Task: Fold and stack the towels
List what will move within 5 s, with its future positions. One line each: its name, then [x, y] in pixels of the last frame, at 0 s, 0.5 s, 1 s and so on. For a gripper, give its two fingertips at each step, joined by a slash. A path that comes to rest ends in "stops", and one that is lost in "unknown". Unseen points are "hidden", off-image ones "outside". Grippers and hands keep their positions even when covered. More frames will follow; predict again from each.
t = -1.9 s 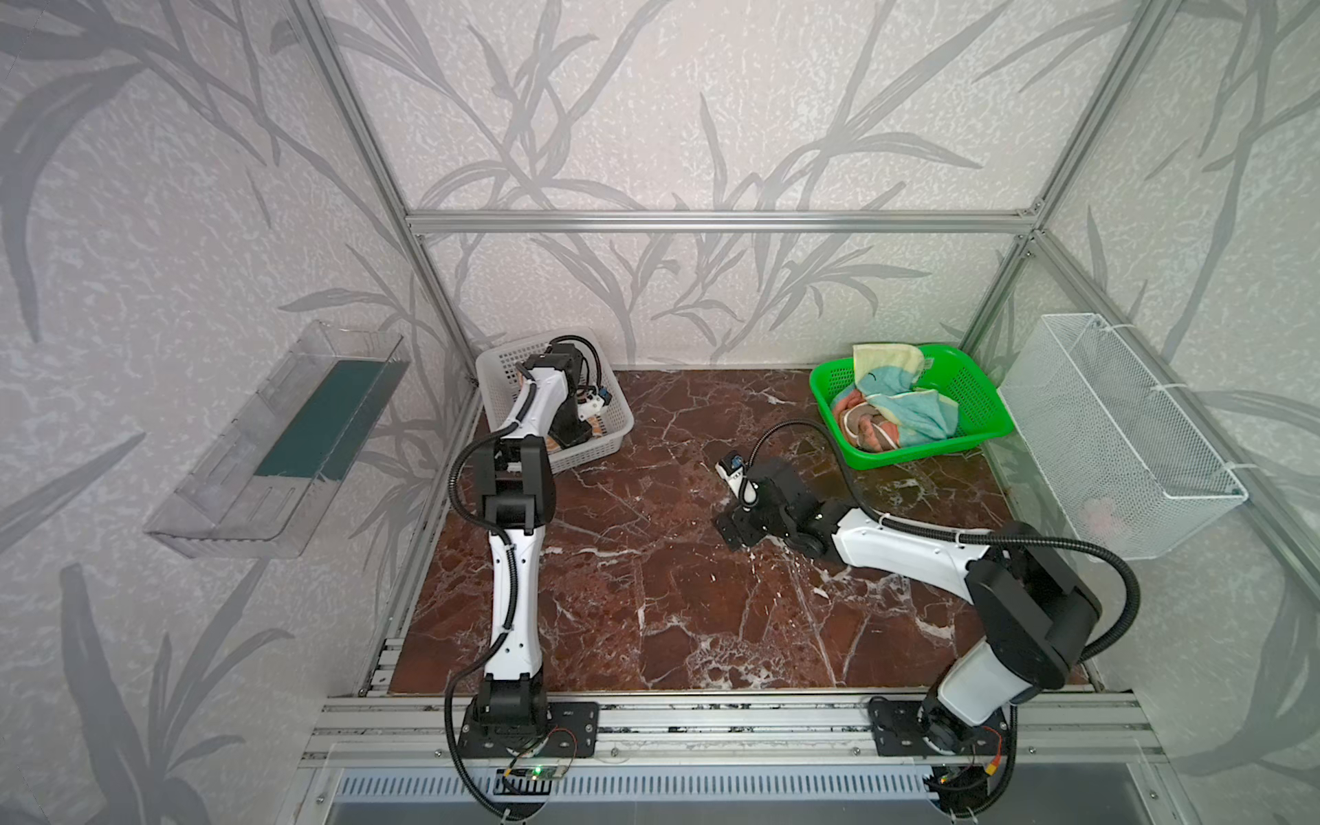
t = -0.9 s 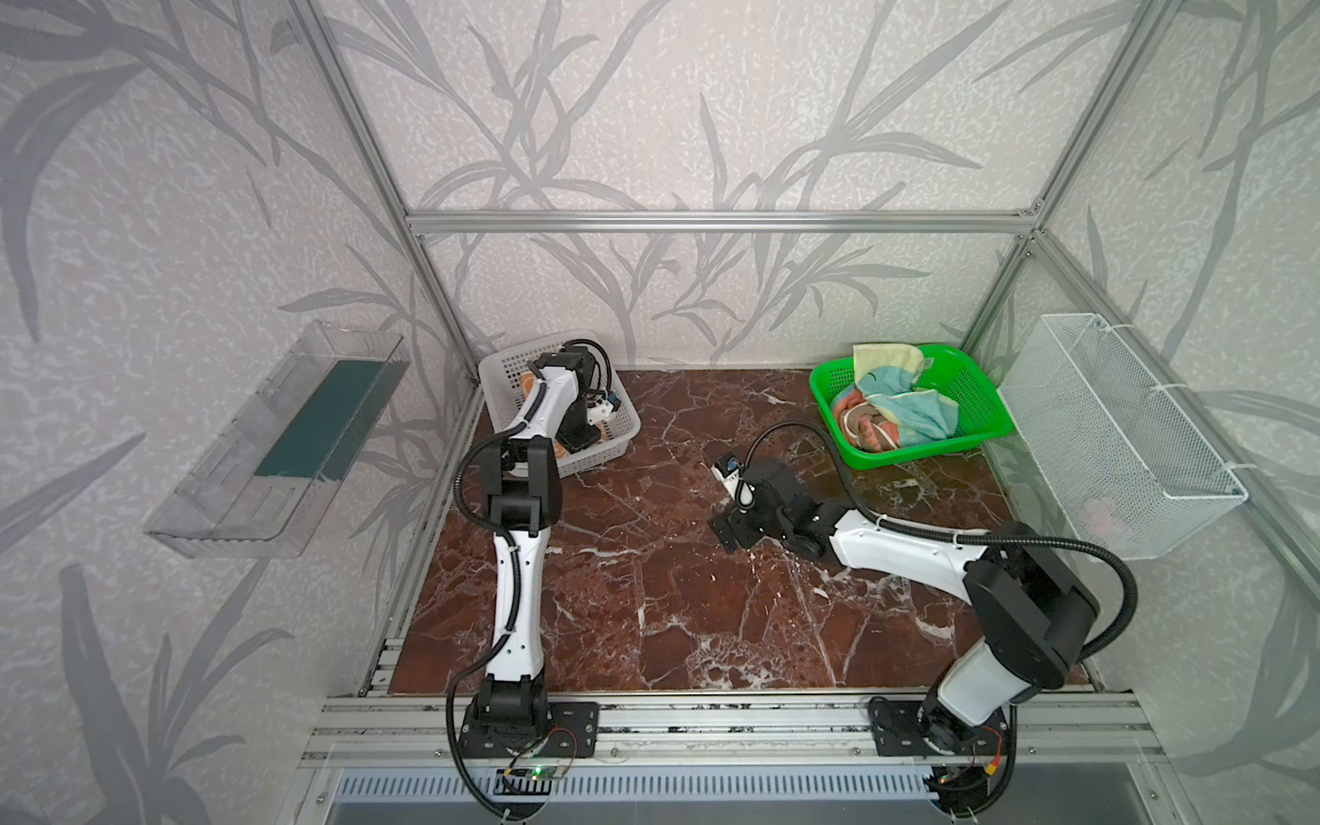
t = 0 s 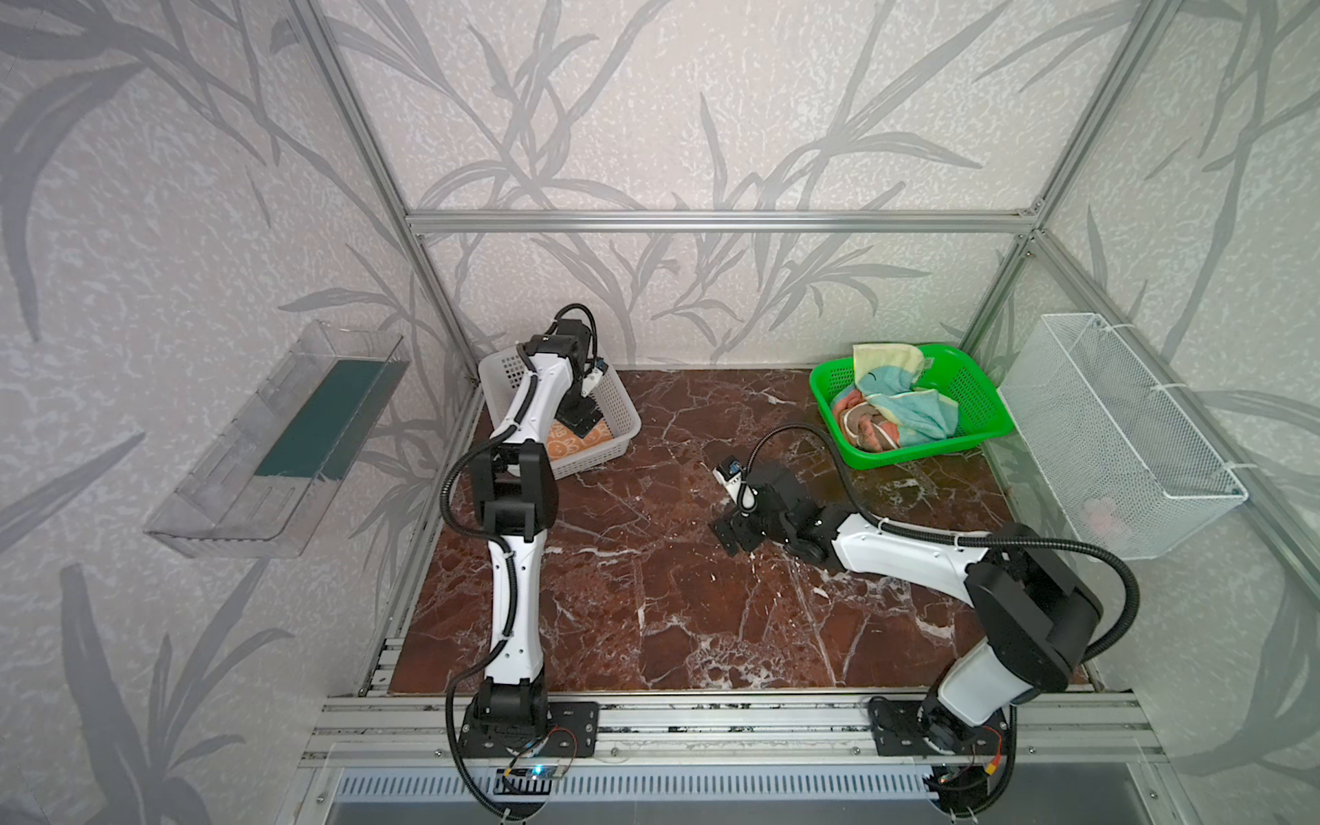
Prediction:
white plastic basket: [559, 406] [559, 406] [559, 406] [559, 406] [559, 406] [559, 406] [559, 406] [564, 406] [591, 401] [633, 388] [638, 387]
orange patterned towel: [567, 415] [567, 415] [567, 415] [567, 415] [567, 415] [567, 415] [567, 415] [570, 414] [597, 408] [641, 399] [646, 397]
robot's left gripper: [546, 408]/[582, 434] [538, 392]/[585, 404] [501, 418]/[553, 417] [507, 443]/[556, 435] [535, 457]/[581, 442] [516, 437]/[567, 425] [499, 480]/[551, 464] [516, 477]/[563, 457] [565, 465]/[606, 447] [618, 429]/[654, 414] [621, 432]/[659, 422]
robot's right gripper: [711, 526]/[749, 495] [717, 517]/[757, 487] [722, 510]/[764, 480] [723, 513]/[766, 483] [725, 518]/[767, 488] [724, 519]/[765, 490] [727, 524]/[769, 494] [730, 523]/[772, 493] [732, 520]/[774, 491] [737, 513]/[782, 485] [723, 460]/[770, 441]

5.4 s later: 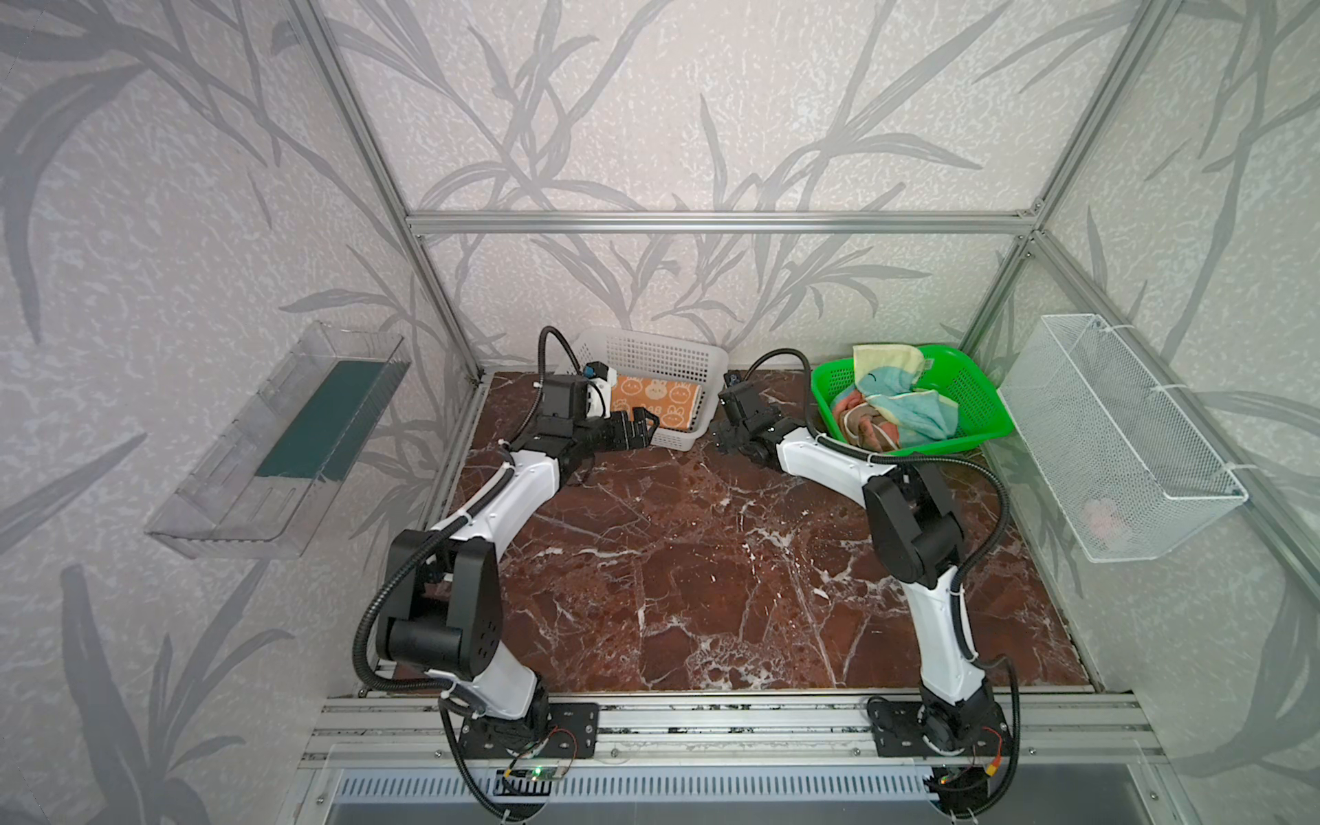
white plastic basket: [639, 388] [617, 386] [571, 386] [564, 388] stops
orange patterned towel: [648, 398] [627, 398] [584, 398] [573, 400] stops
teal and yellow towel: [903, 394] [903, 394] [903, 394] [903, 394] [903, 394] [903, 394] [899, 395] [878, 395] [790, 427] [739, 478] [732, 506]
robot's left gripper: [618, 424]/[659, 421] [613, 435]/[656, 435] [611, 436]/[655, 438] [622, 441]/[666, 447] [653, 447]/[697, 462] [665, 459]/[708, 477] [675, 464]/[717, 483] [651, 458]/[699, 473] [621, 455]/[674, 465] [610, 464]/[664, 473] [623, 480]/[670, 496]
robot's right gripper: [724, 427]/[768, 414] [705, 399]/[746, 383] [654, 403]/[691, 381] [692, 408]/[731, 388] [822, 361]/[872, 354] [863, 399]/[907, 399] [889, 407]/[891, 407] [870, 380]/[872, 380] [781, 386]/[783, 385] [715, 451]/[717, 450] [737, 481]/[738, 481]

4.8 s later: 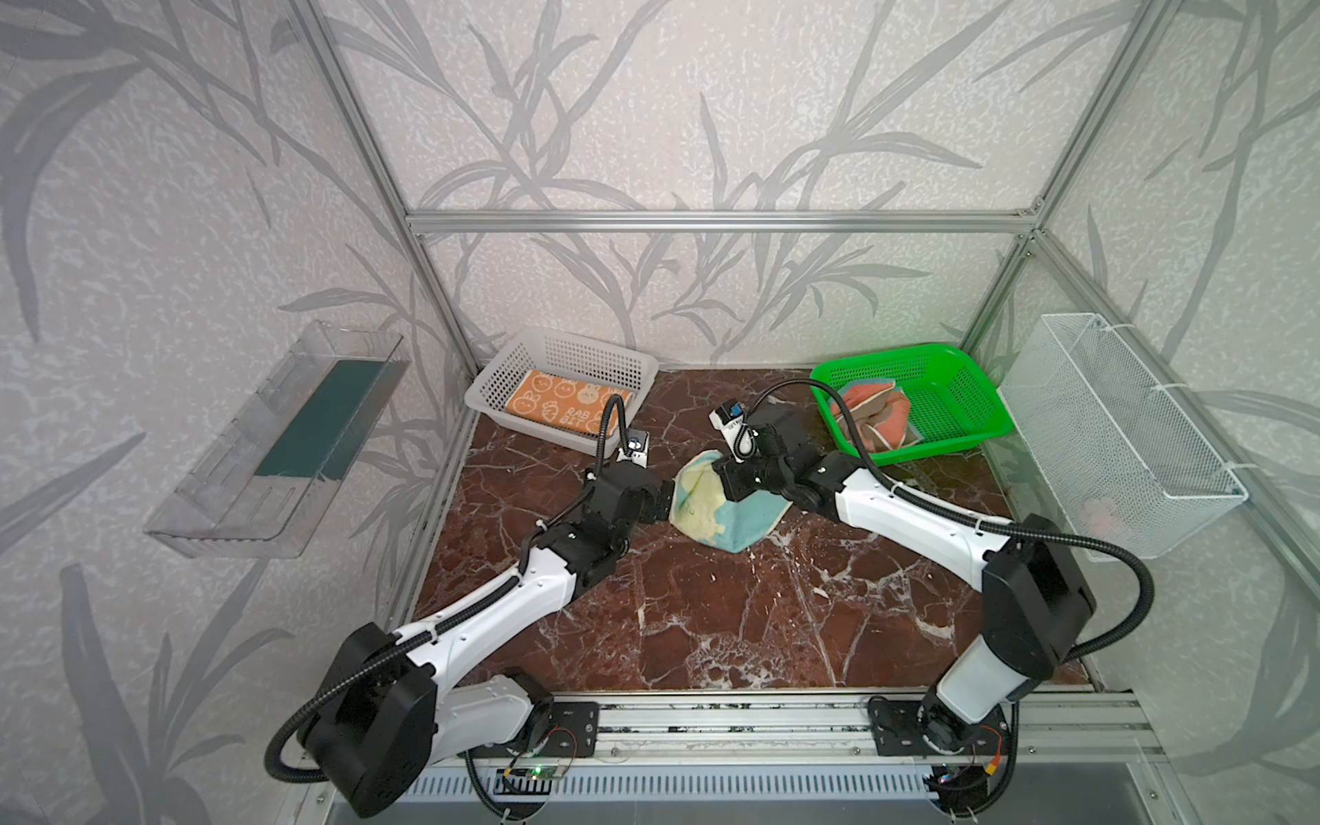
teal and yellow towel: [728, 501] [736, 511] [736, 514] [742, 514] [746, 514] [747, 514] [741, 514] [750, 510] [748, 515] stops
robot's left gripper: [612, 466]/[664, 477] [639, 486]/[682, 504] [632, 483]/[678, 499] [597, 479]/[646, 483] [594, 488]/[643, 492] [595, 487]/[645, 491] [615, 467]/[663, 485] [659, 467]/[693, 502] [667, 456]/[698, 493] [642, 437]/[678, 469] [682, 453]/[701, 497]
robot's right gripper: [715, 465]/[716, 465] [766, 490]/[772, 488] [746, 513]/[772, 488] [702, 533]/[715, 508] [700, 534]/[714, 512] [709, 520]/[711, 518] [735, 480]/[736, 478] [787, 458]/[789, 456] [775, 478]/[777, 476] [742, 558]/[743, 556] [785, 565]/[786, 563]

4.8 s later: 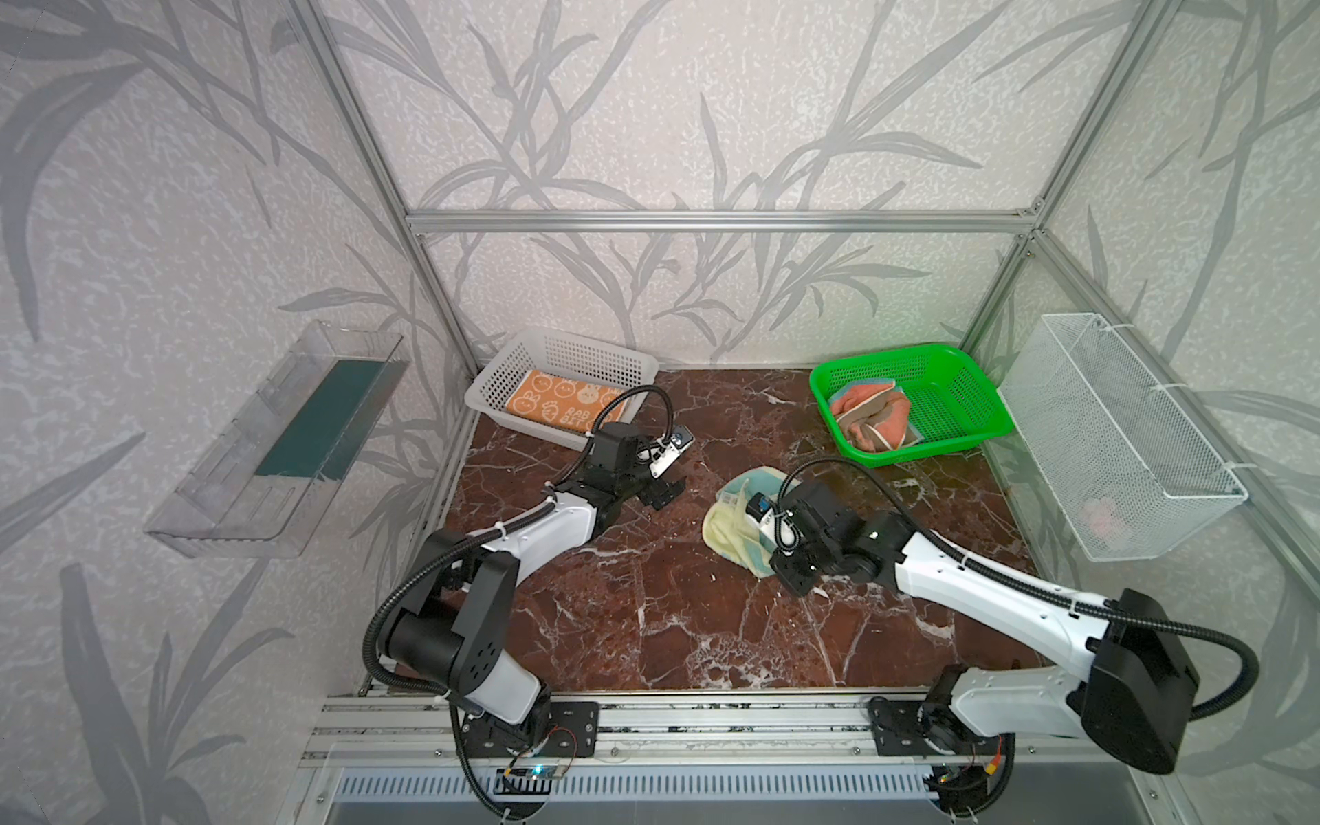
teal and yellow towel: [749, 520] [757, 522] [757, 522] [758, 522] [758, 523] [758, 522] [756, 497] [746, 449] [723, 450] [717, 481] [725, 476]
robot's left gripper: [657, 441]/[685, 479] [722, 459]/[732, 505] [748, 423]/[762, 463] [764, 471]/[773, 510] [772, 483]/[778, 512] [771, 497]/[771, 498] [748, 434]/[748, 435] [703, 373]/[704, 374] [654, 356]/[655, 357] [648, 371]/[649, 372] [677, 361]/[678, 362]
robot's right gripper: [772, 566]/[773, 564] [804, 560]/[806, 559] [812, 565]/[814, 564] [811, 561]/[813, 560] [812, 558]/[814, 557] [815, 557]/[817, 556] [804, 493]/[806, 492] [792, 399]/[795, 397] [795, 395]/[796, 393] [799, 391]/[801, 388] [786, 375]/[788, 373]

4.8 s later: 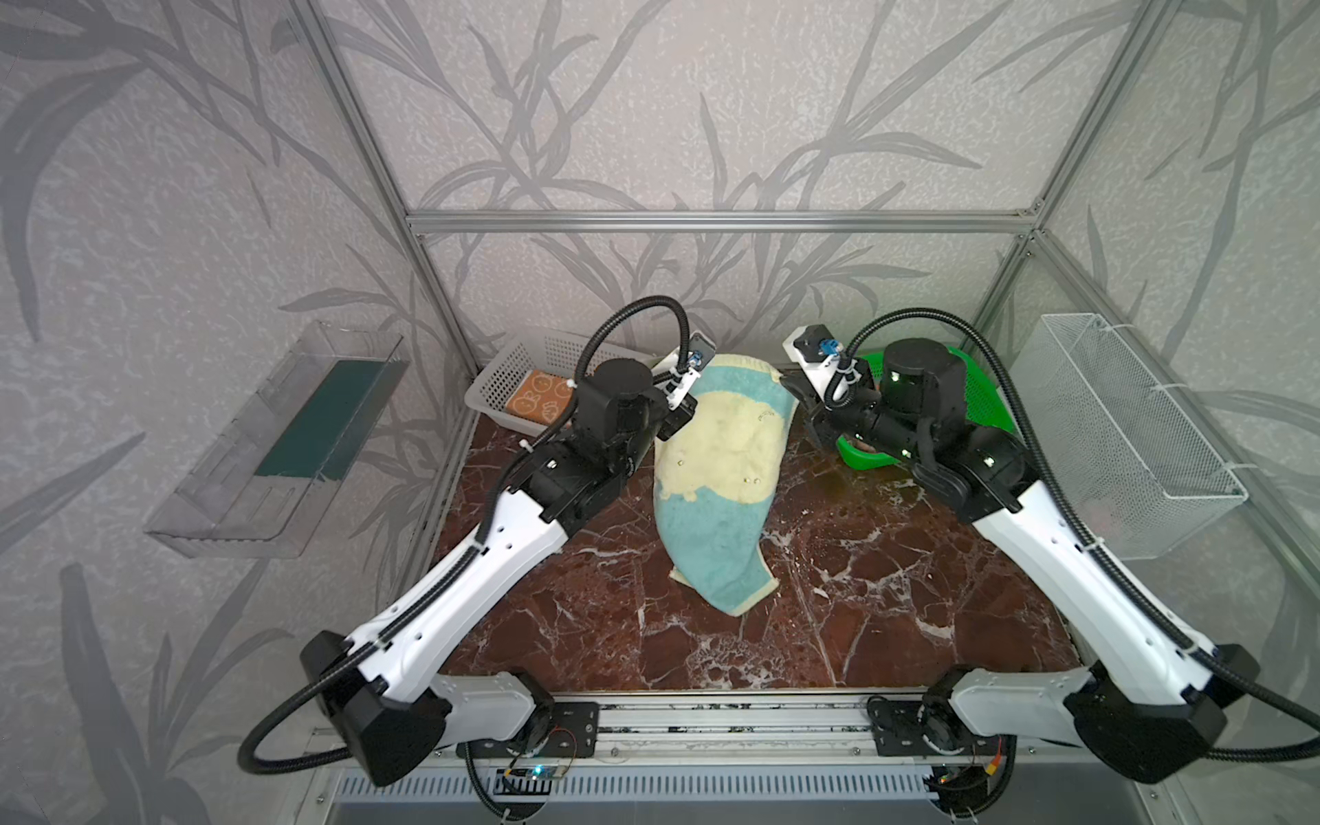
robot's left gripper: [673, 362]/[674, 362] [688, 343]/[689, 344] [692, 370]/[692, 371] [686, 432]/[686, 432] [683, 468]/[684, 468] [687, 469]/[687, 470] [689, 472]/[690, 473] [688, 467]/[688, 467] [687, 468]/[688, 468] [682, 464]/[693, 474] [657, 444]/[685, 481]
robot's right gripper: [785, 378]/[787, 376] [785, 372]/[787, 371] [779, 393]/[781, 392] [773, 440]/[774, 439] [768, 478]/[776, 472] [762, 494]/[775, 477] [751, 512]/[760, 492] [761, 507]/[767, 487] [765, 492]/[769, 479] [764, 478]/[764, 476] [766, 477]/[766, 475]

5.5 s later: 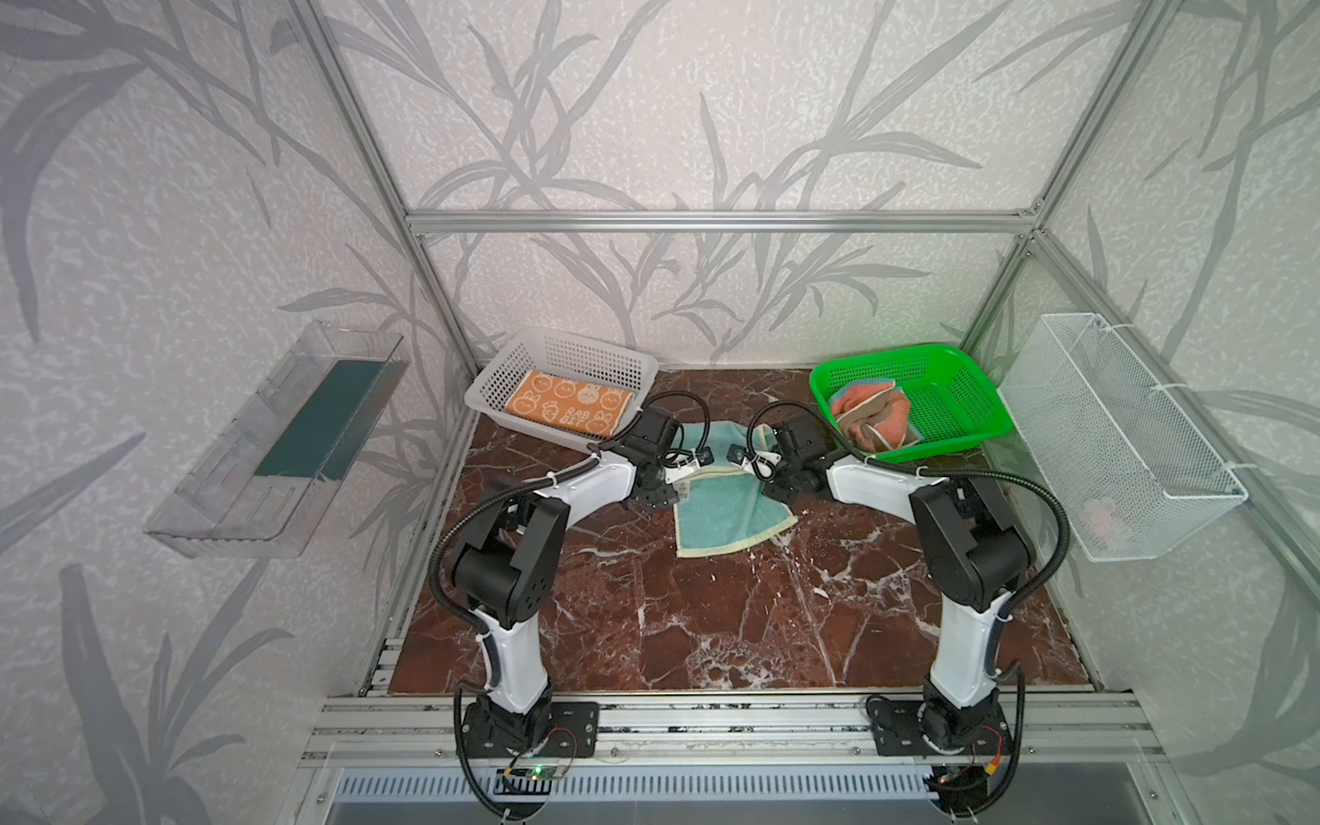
teal and yellow towel: [732, 493] [732, 492] [730, 490] [729, 487] [726, 470] [722, 449] [721, 465] [721, 484] [725, 504] [721, 495] [720, 489]
robot's left gripper: [656, 461]/[667, 497] [665, 465]/[671, 491] [669, 473]/[671, 484] [668, 475]/[668, 476] [660, 404]/[661, 405] [654, 346]/[654, 347] [643, 349]/[644, 350] [628, 389]/[630, 390] [662, 383]/[663, 384] [667, 373]/[668, 373] [675, 373]/[676, 373]
robot's right gripper: [766, 476]/[766, 474] [765, 476]/[766, 474] [764, 471]/[765, 469] [763, 464]/[764, 462] [769, 417]/[770, 416] [786, 365]/[788, 363] [806, 379]/[808, 377] [819, 414]/[821, 411] [794, 404]/[795, 402] [769, 390]/[771, 388] [771, 397]/[773, 396]

